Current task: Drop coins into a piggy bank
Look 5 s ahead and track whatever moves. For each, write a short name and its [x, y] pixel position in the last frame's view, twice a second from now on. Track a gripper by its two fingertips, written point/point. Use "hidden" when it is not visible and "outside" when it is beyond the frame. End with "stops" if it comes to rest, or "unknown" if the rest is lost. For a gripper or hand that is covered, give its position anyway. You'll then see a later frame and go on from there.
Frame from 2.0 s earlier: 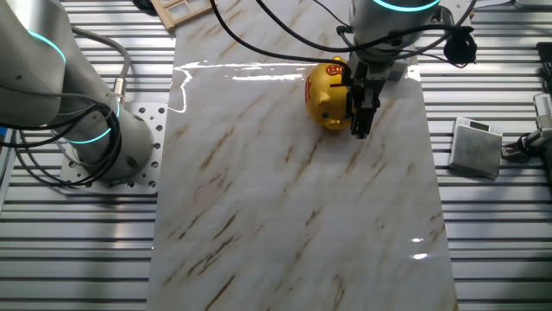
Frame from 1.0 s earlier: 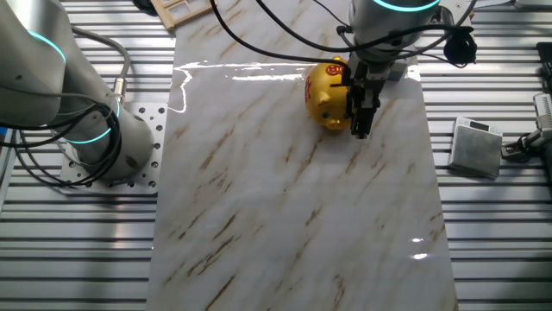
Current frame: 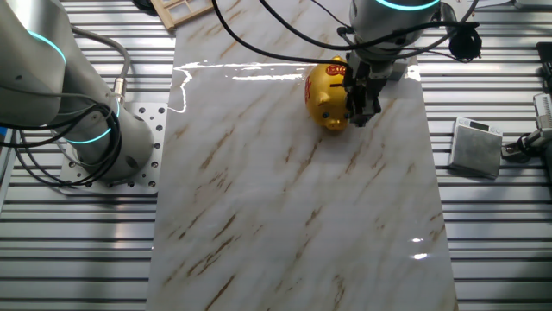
gripper: [349, 98]/[353, 124] [351, 111]/[351, 112] [351, 112]/[351, 112] [351, 112]/[351, 112] [351, 112]/[351, 112] [350, 112]/[350, 112] [351, 112]/[351, 112] [350, 112]/[350, 112] [354, 111]/[354, 111] [362, 110]/[362, 110] [372, 103]/[372, 103]

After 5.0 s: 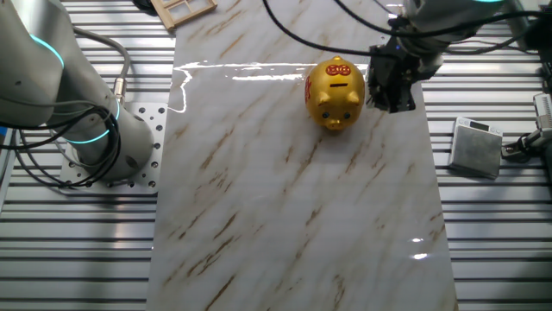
gripper: [372, 103]/[372, 103] [376, 101]/[376, 101] [377, 102]/[377, 102] [376, 101]/[376, 101] [376, 102]/[376, 102] [377, 99]/[377, 99] [384, 82]/[384, 82] [396, 63]/[396, 63] [397, 53]/[397, 53] stops

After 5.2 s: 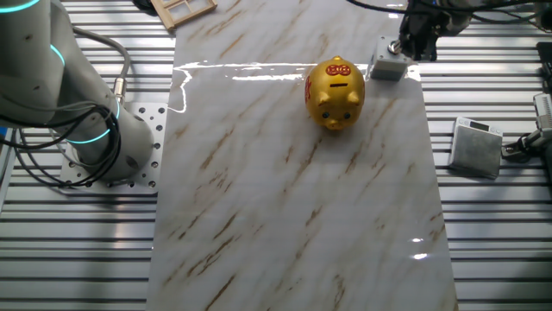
gripper: [396, 51]/[396, 51] [396, 50]/[396, 50] [396, 54]/[396, 54] [399, 60]/[399, 60] [406, 59]/[406, 59] stops

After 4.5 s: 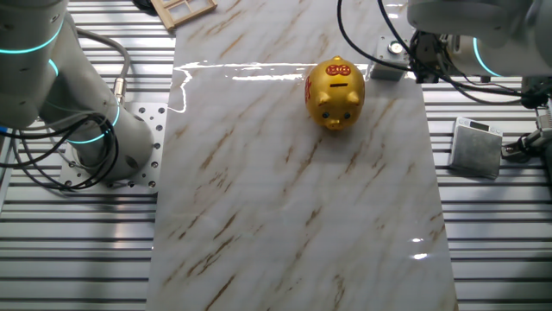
gripper: [406, 56]/[406, 56] [406, 56]/[406, 56] [405, 56]/[405, 56] [406, 56]/[406, 56] [407, 56]/[407, 56] [405, 55]/[405, 55] [405, 51]/[405, 59] [404, 50]/[404, 59] [400, 50]/[400, 58] stops

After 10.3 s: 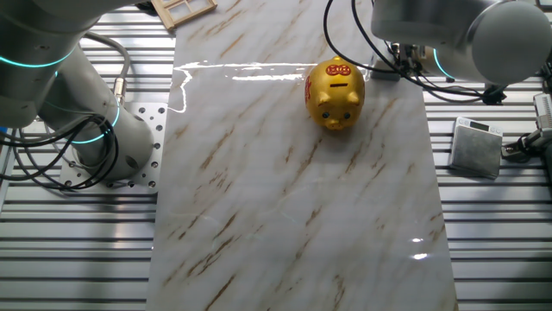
gripper: [394, 46]/[393, 55] [394, 46]/[393, 54] [394, 45]/[394, 54] [394, 48]/[394, 50] [394, 48]/[394, 50] [394, 49]/[393, 51] [393, 49]/[393, 51] [393, 48]/[393, 49] [394, 47]/[394, 48] [394, 46]/[394, 46] [393, 43]/[393, 43]

